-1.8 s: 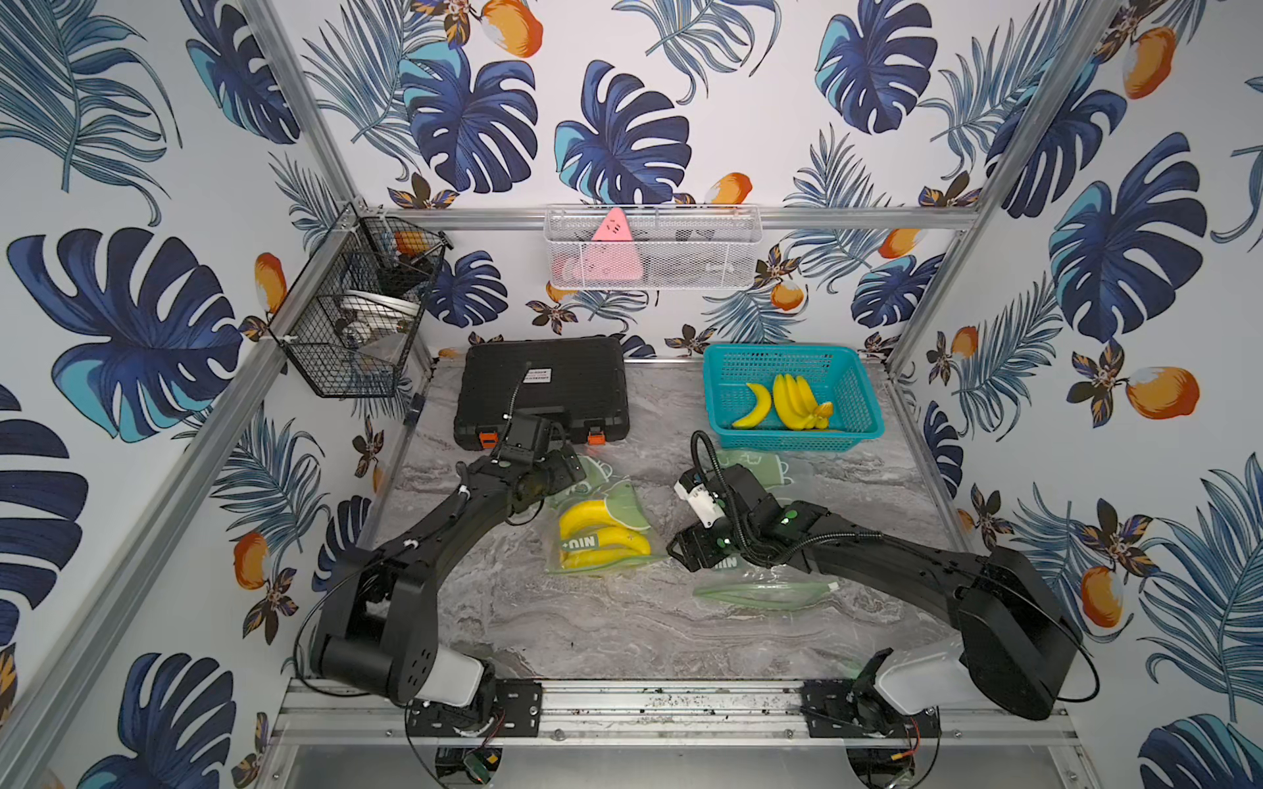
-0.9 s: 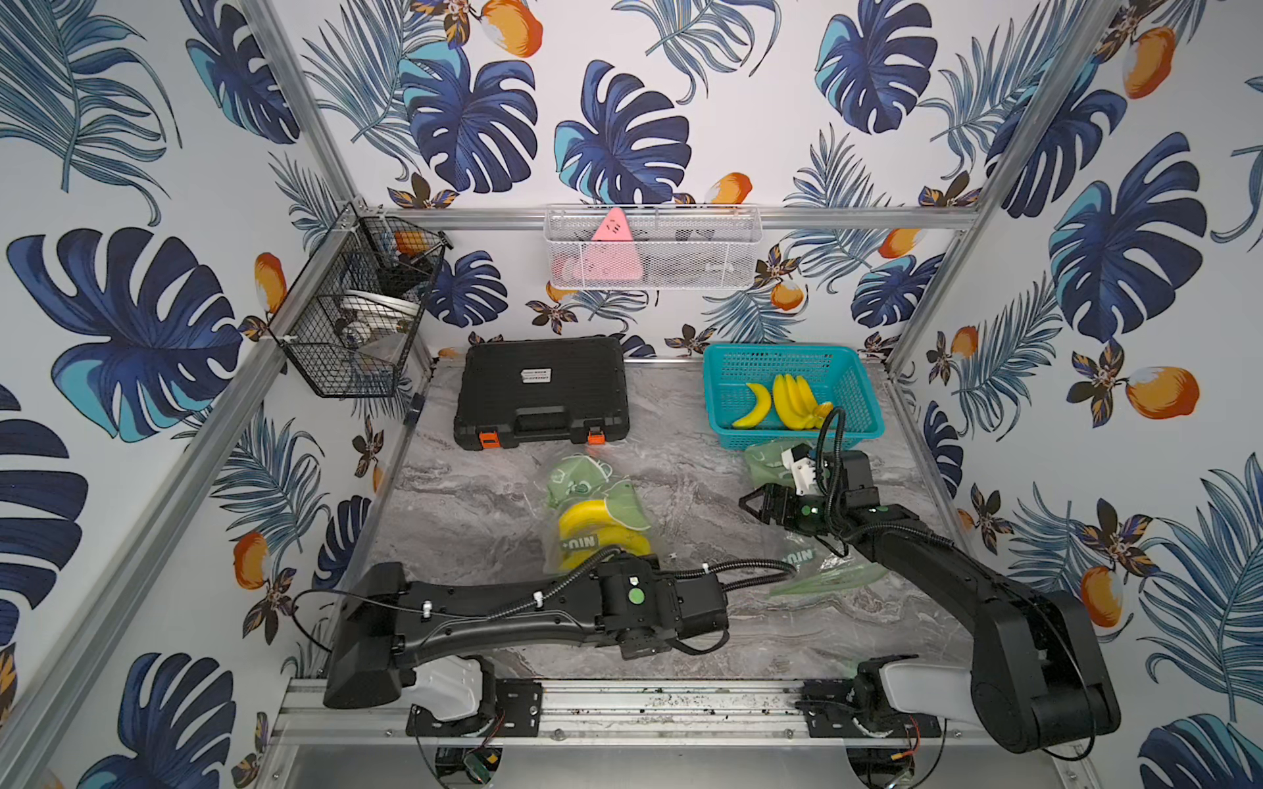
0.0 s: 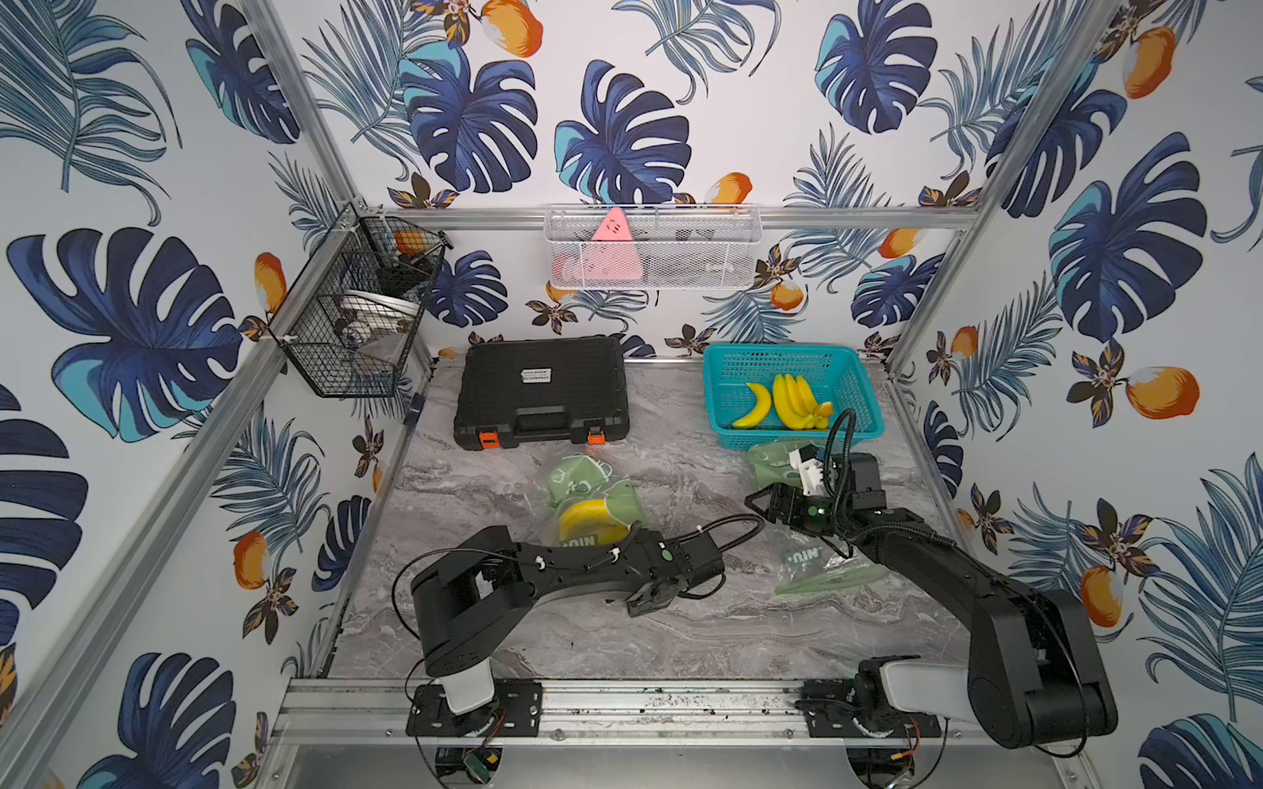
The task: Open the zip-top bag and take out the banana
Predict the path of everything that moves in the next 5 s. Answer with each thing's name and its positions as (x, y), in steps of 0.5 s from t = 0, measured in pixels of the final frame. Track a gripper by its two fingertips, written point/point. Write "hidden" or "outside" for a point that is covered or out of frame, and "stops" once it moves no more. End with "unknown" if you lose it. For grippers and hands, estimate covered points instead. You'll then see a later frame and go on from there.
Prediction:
zip-top bag with green print: (594, 517) (593, 517) (592, 517) (592, 516) (592, 514) (589, 512) (585, 510) (598, 512) (601, 529) (603, 537) (606, 540)
robot's left gripper: (632, 553)/(640, 592) (631, 569)/(632, 572) (655, 534)/(655, 535) (632, 538)/(646, 572) (645, 558)/(654, 592) (653, 545)/(660, 563) (651, 551)/(652, 552) (672, 527)/(673, 528) (678, 511)/(679, 512) stops
robot's right gripper: (746, 501)/(772, 512) (746, 503)/(772, 513) (746, 500)/(768, 504) (741, 494)/(761, 494) (741, 492)/(761, 492) (741, 493)/(761, 493) (741, 492)/(761, 493) (729, 492)/(742, 482) (701, 502)/(707, 481) (687, 504)/(687, 482) (676, 520)/(674, 498)

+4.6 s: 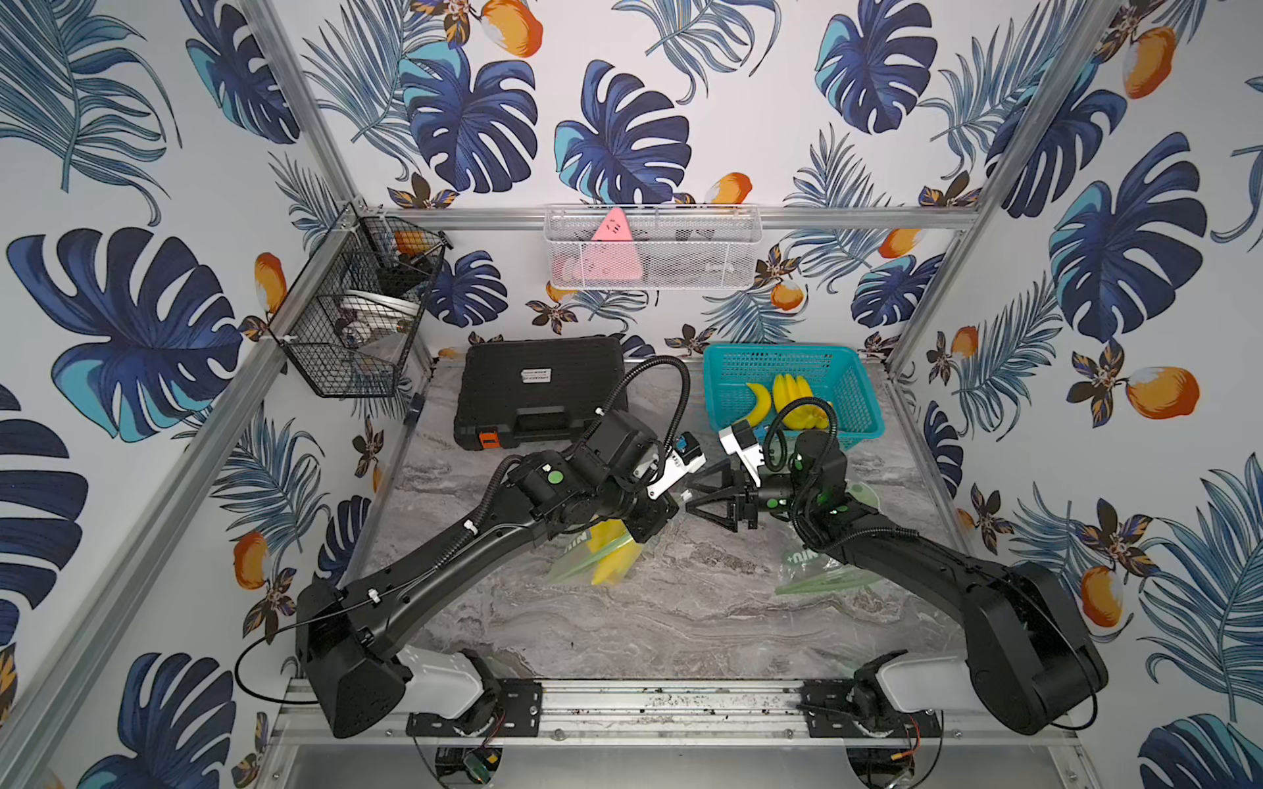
zip-top bag with green print: (604, 537) (607, 541) (613, 543) (622, 542) (626, 538) stops
yellow banana: (618, 556) (622, 559) (631, 556) (643, 550) (647, 546) (647, 544) (649, 543) (653, 540) stops
yellow banana: (610, 546) (613, 548) (620, 549) (630, 549) (631, 546) (631, 544) (633, 543) stops
yellow banana: (602, 531) (600, 534) (605, 534) (614, 531) (617, 527) (616, 527) (617, 526) (620, 524) stops
robot's left gripper: (676, 509)/(676, 509) (671, 512)/(672, 513) (670, 506)/(671, 507) (668, 499)/(669, 499) (671, 473)/(681, 483) (665, 472)/(676, 482) (676, 480)/(680, 485) (679, 480)/(681, 482) (679, 476)/(681, 478) stops
robot's right gripper: (686, 507)/(685, 484) (674, 521)/(671, 499) (670, 508)/(669, 499) (671, 500)/(671, 500) (667, 498)/(667, 498) (667, 494)/(667, 494) (667, 497)/(667, 496) (673, 491)/(673, 490) stops

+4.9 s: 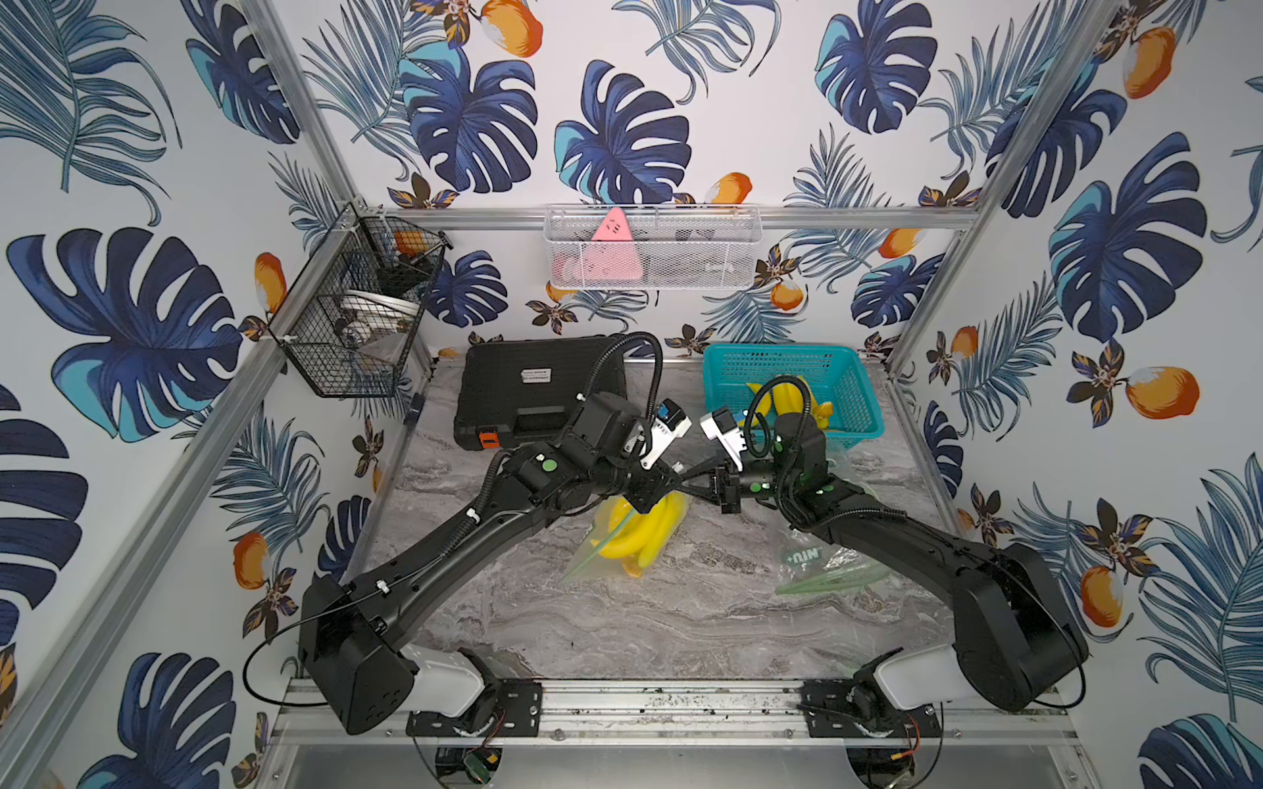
zip-top bag with green print: (631, 531) (631, 531) (631, 531) (655, 519) (659, 516) stops
yellow banana: (657, 535) (657, 535) (657, 535) (685, 523) stops
yellow banana: (635, 535) (635, 535) (635, 535) (663, 521) (668, 520) stops
yellow banana: (624, 517) (624, 517) (624, 517) (647, 511) (655, 507) stops
robot's right gripper: (671, 483)/(671, 483) (672, 486)/(672, 485) (672, 485)/(672, 485) (690, 470)/(690, 469) (688, 469)/(688, 468) (702, 466)/(708, 454) (694, 474)/(696, 462) stops

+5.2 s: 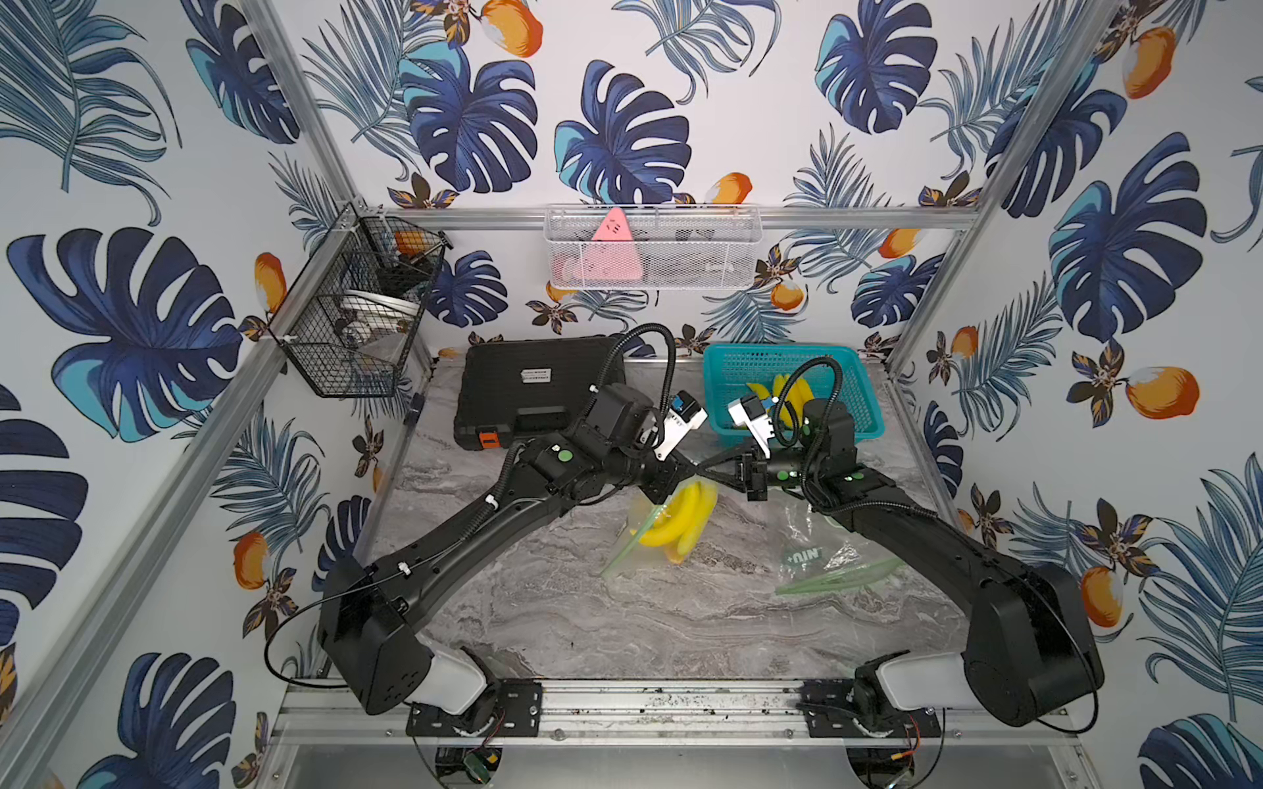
zip-top bag with green print: (667, 517) (674, 507) (695, 483) (695, 486) (704, 490) (710, 493) (710, 493) (711, 492) (714, 490) (720, 487) (735, 492)
yellow banana: (695, 521) (702, 510) (716, 493) (719, 497) (728, 498) (734, 499) (734, 499) (735, 498) (738, 495) (738, 497) (731, 507)
yellow banana: (675, 519) (680, 512) (693, 497) (693, 501) (704, 502) (712, 503) (710, 503) (712, 503) (716, 501) (718, 498) (729, 494)
yellow banana: (665, 505) (672, 496) (681, 475) (685, 476) (695, 479) (703, 481) (703, 481) (703, 481) (706, 480) (710, 479) (723, 480)
robot's left gripper: (691, 468)/(693, 470) (688, 468)/(690, 470) (654, 505)/(656, 507) (627, 518)/(637, 526) (673, 484)/(694, 500) (682, 487)/(703, 504) (675, 479)/(696, 495) (670, 487)/(689, 502) (674, 500)/(691, 514) (668, 522)/(668, 522) (686, 502)/(687, 503)
robot's right gripper: (698, 467)/(698, 467) (709, 445)/(709, 444) (739, 420)/(739, 420) (751, 427)/(751, 427) (748, 434)/(748, 434) (747, 438)/(747, 438) (747, 440)/(747, 440) (747, 438)/(747, 438) (751, 434)/(751, 433) (761, 437)/(761, 437) (787, 450)/(807, 451)

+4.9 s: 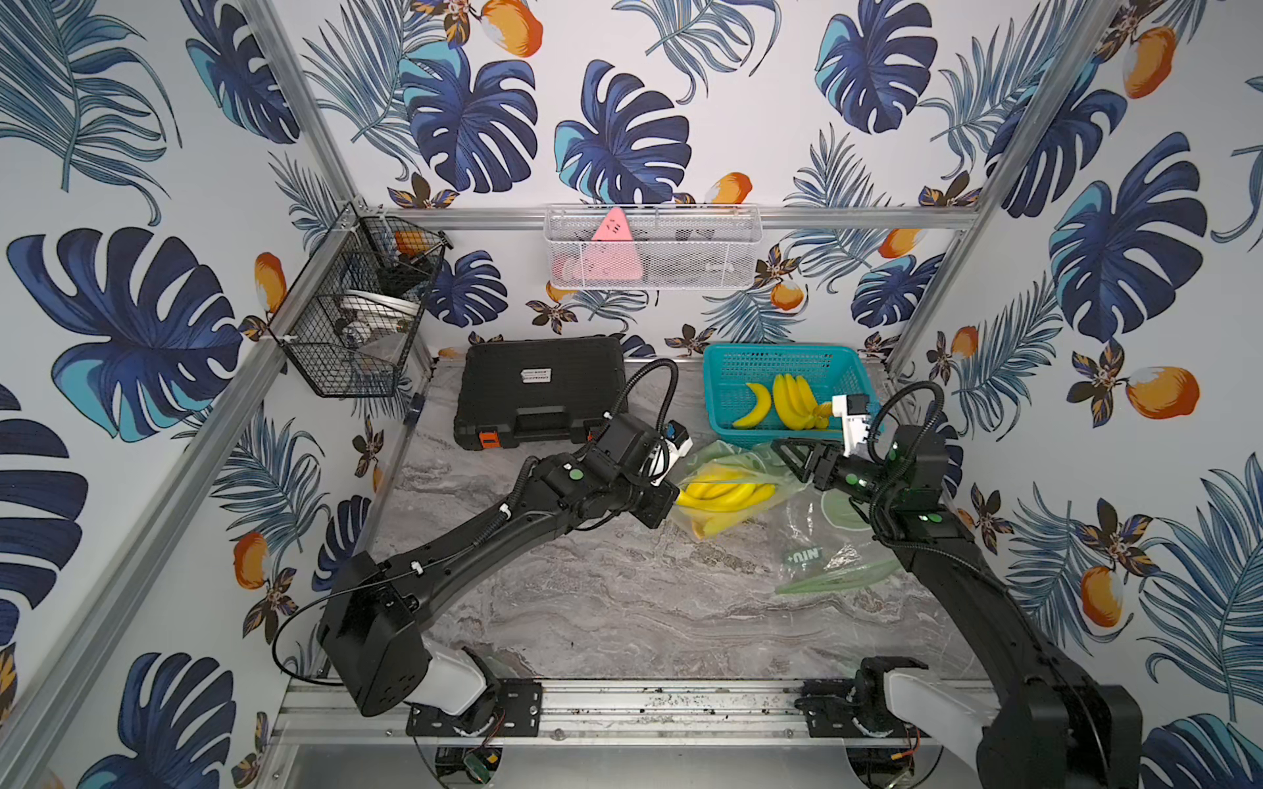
zip-top bag with green print: (730, 487) (750, 507) (750, 505) (743, 506) (735, 511) (725, 511) (716, 507) (702, 503) (690, 503) stops
yellow banana: (728, 501) (740, 523) (737, 523) (727, 524) (722, 521) hidden hidden hidden hidden hidden (673, 501)
yellow banana: (724, 489) (742, 507) (739, 505) (729, 507) (720, 505) hidden hidden hidden hidden hidden (669, 487)
yellow banana: (720, 477) (732, 489) (731, 488) (721, 491) (714, 491) hidden hidden hidden hidden hidden (665, 473)
robot's left gripper: (674, 498)/(675, 498) (697, 512)/(698, 513) (698, 510)/(699, 510) (688, 520)/(689, 520) (700, 520)/(700, 520) (699, 517)/(700, 517) (702, 524)/(703, 524) (687, 521)/(687, 521) (684, 522)/(685, 523) (675, 530)/(675, 530) (662, 543)/(663, 543)
robot's right gripper: (773, 443)/(788, 443) (758, 507)/(774, 503) (712, 564)/(732, 555) (712, 550)/(734, 542) (692, 535)/(720, 525) (672, 522)/(707, 506) (662, 488)/(676, 480) (645, 523)/(668, 500) (642, 540)/(669, 523) (651, 544)/(661, 538) (668, 524)/(678, 521)

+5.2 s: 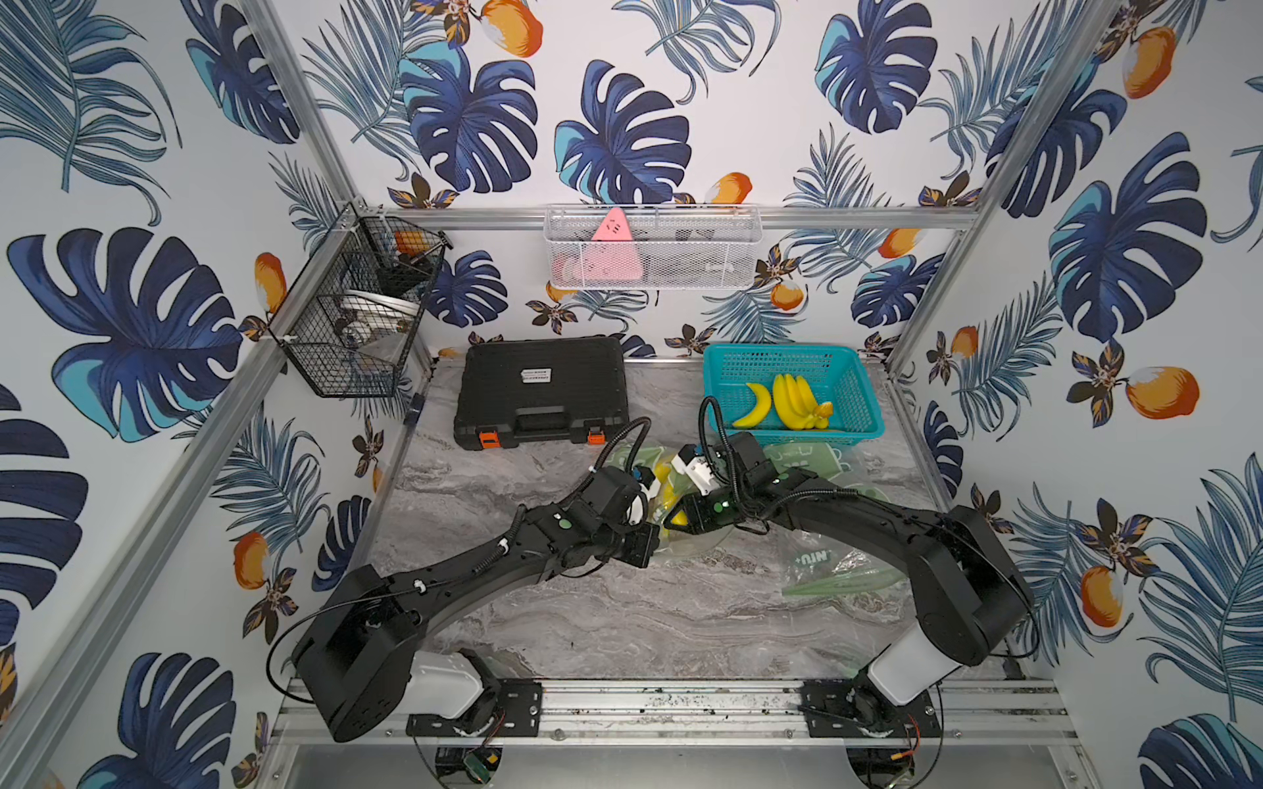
zip-top bag with green print: (681, 495) (682, 482) (686, 479) (689, 479) (688, 479) (686, 479) (678, 478) (662, 476) (649, 472) (663, 476) (677, 479)
yellow banana: (673, 501) (696, 515) (742, 442) (750, 396) (738, 403) stops
yellow banana: (669, 487) (671, 480) (672, 479) (673, 479) (672, 479) (671, 479) (668, 477) hidden hidden hidden (683, 519)
robot's left gripper: (657, 543)/(658, 543) (657, 514)/(657, 514) (653, 509)/(654, 510) (656, 509)/(657, 509) (656, 511)/(656, 511) (658, 507)/(659, 507) (656, 513)/(657, 513) (660, 512)/(661, 513) (657, 509)/(658, 509) (647, 515)/(648, 515) (647, 510)/(648, 510)
robot's right gripper: (664, 524)/(673, 522) (686, 559)/(691, 555) (745, 471)/(752, 470) (736, 405)/(761, 410) (721, 475)/(743, 468) (671, 518)/(697, 514) (659, 512)/(687, 510) (638, 503)/(666, 502) (636, 499)/(648, 498) (662, 527)/(673, 526) (675, 537)/(684, 536)

